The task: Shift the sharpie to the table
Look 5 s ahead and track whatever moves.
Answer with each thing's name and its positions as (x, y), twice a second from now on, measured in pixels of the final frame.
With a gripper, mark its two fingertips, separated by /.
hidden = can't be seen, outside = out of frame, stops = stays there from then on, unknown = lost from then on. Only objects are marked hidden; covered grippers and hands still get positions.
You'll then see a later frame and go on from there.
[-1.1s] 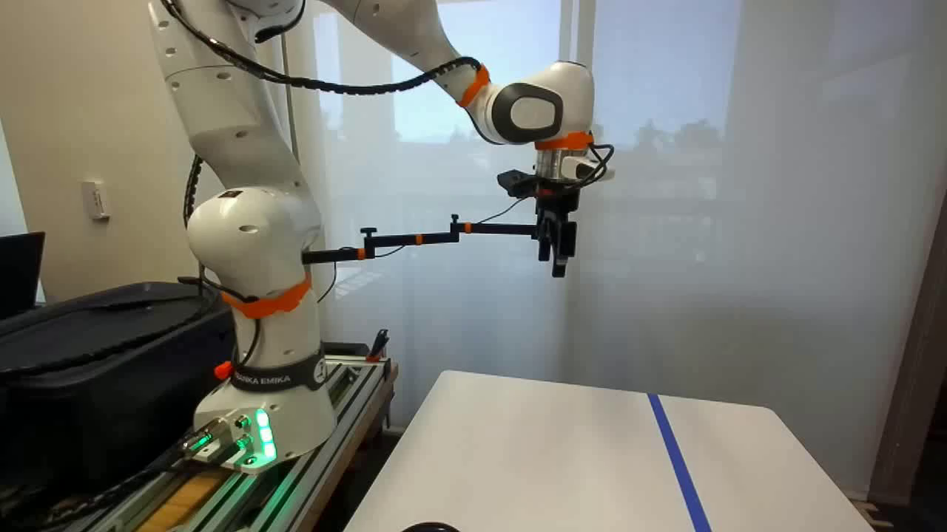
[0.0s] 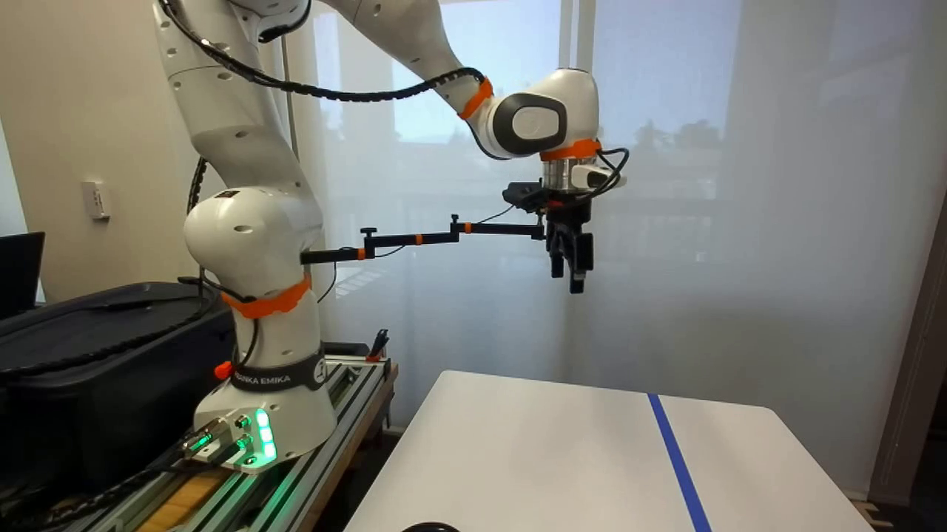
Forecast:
gripper: (577, 293)/(558, 279) (608, 336)/(577, 321) (580, 406)/(549, 383) (519, 486)/(503, 443) (479, 521)/(471, 467) (486, 529)/(478, 476) outside/(470, 502) outside/(446, 508) outside/(434, 503) outside/(415, 531) outside

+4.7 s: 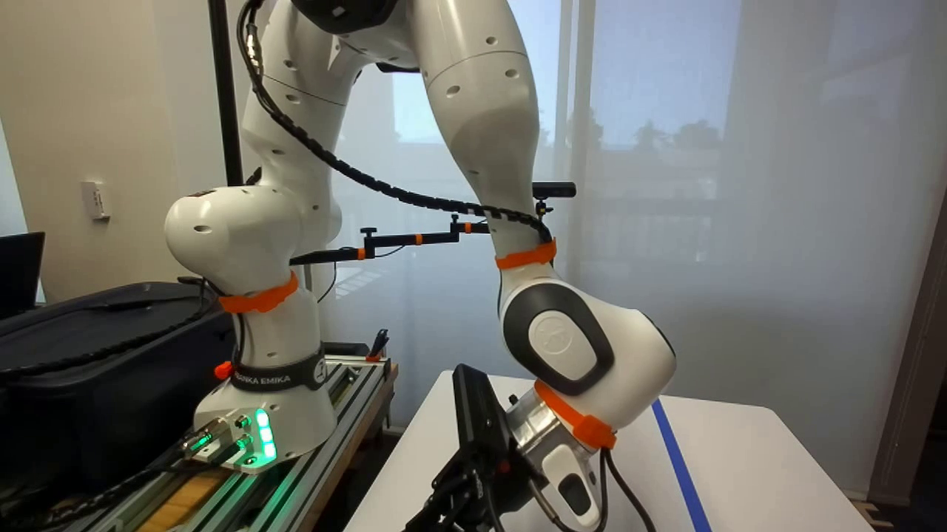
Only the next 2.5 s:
gripper: outside outside outside outside outside (396, 521)/(396, 507)

